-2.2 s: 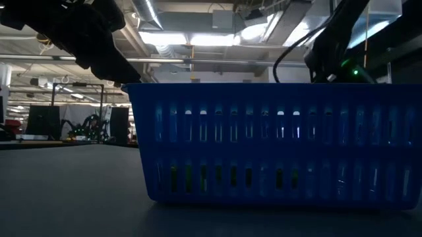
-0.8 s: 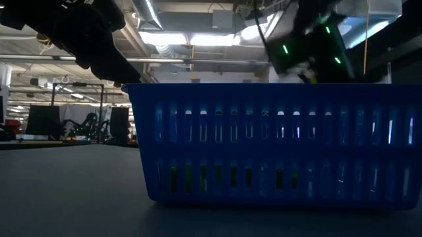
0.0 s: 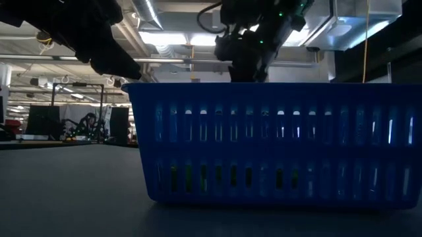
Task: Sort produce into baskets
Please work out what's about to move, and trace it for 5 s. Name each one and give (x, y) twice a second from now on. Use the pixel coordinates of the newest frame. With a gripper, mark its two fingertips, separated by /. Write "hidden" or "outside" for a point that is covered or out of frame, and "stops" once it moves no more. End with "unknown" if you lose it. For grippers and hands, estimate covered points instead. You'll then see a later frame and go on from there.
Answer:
robot's right gripper: (227, 103)/(229, 104) (232, 79)/(236, 84) (316, 92)/(310, 90) (374, 111)/(357, 106) (403, 120)/(379, 114) outside/(401, 123) outside/(409, 131) outside/(418, 145) outside/(421, 146) outside outside

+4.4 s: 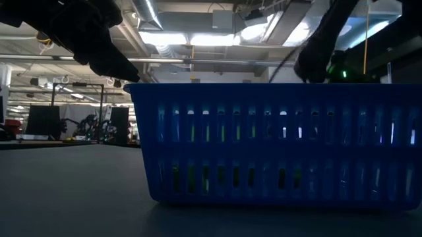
green pepper: hidden hidden hidden hidden hidden (288, 69) (250, 28) (242, 48) (263, 127) (276, 153) (290, 178)
robot's left gripper: (139, 79)/(137, 73) (139, 79)/(137, 73) (139, 79)/(138, 73) (139, 79)/(137, 73) (139, 79)/(137, 73) (139, 76)/(137, 68) (137, 49)/(129, 29) (136, 57)/(126, 36) (137, 56)/(127, 35) stops
robot's right gripper: outside outside outside outside outside (293, 65)/(292, 69) (253, 17)/(251, 23) (237, 24)/(236, 30) (263, 83)/(261, 102) outside/(320, 44) outside

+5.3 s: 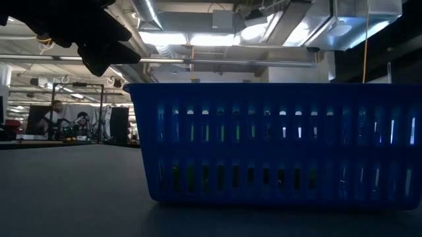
green pepper: (290, 178) (290, 178) (290, 178) (290, 178) (290, 178) (288, 178) (288, 178) (288, 178) (288, 178) (288, 178) (316, 178)
chunky green vegetable: hidden hidden hidden hidden hidden hidden hidden (377, 21) (331, 35) (284, 48) (249, 148)
robot's left gripper: (139, 57)/(130, 37) (139, 57)/(130, 37) (140, 58)/(130, 38) (140, 58)/(131, 38) (142, 59)/(134, 40) (142, 59)/(134, 40) (142, 59)/(134, 40) (142, 59)/(134, 39) (145, 49)/(136, 27) stops
robot's right gripper: outside outside outside outside outside outside outside outside/(403, 1) (279, 23)/(279, 24) (267, 58)/(267, 59) outside/(280, 27)

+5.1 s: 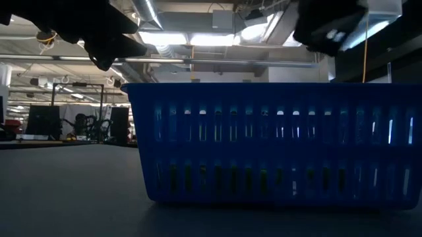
robot's right gripper: outside/(300, 20) outside outside outside outside outside outside outside outside outside (342, 33)/(342, 33)

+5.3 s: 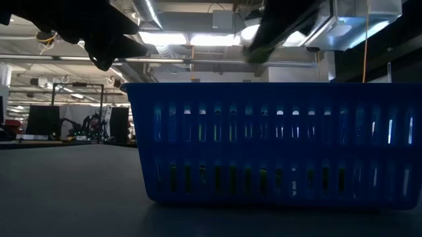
robot's left gripper: (146, 50)/(137, 30) (153, 55)/(147, 38) (166, 69)/(167, 57) (171, 75)/(174, 67) (171, 77)/(175, 70) (171, 78)/(174, 71) (171, 77)/(174, 71) (170, 80)/(173, 74) (170, 80)/(173, 74) stops
robot's right gripper: (260, 38)/(260, 38) (219, 83)/(220, 83) (220, 99)/(220, 99) (219, 118)/(221, 119) (239, 98)/(247, 99) (312, 72)/(313, 73) (388, 99)/(381, 97) outside outside outside outside

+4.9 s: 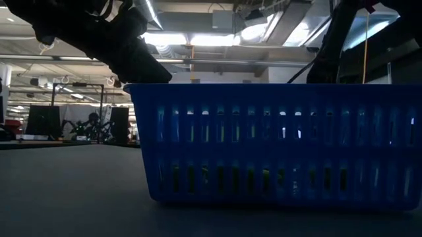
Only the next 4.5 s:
robot's left gripper: (168, 83)/(171, 77) (168, 83)/(171, 78) (168, 83)/(171, 78) (168, 83)/(171, 78) (168, 83)/(171, 78) (168, 82)/(171, 78) (168, 82)/(171, 78) (154, 62)/(155, 55) (133, 55)/(131, 48) (133, 55)/(131, 47)
robot's right gripper: outside outside (416, 156)/(416, 156) (409, 142)/(404, 139) outside outside (409, 155)/(409, 155) (327, 120)/(327, 120) (241, 89)/(241, 90) (220, 104)/(220, 104)

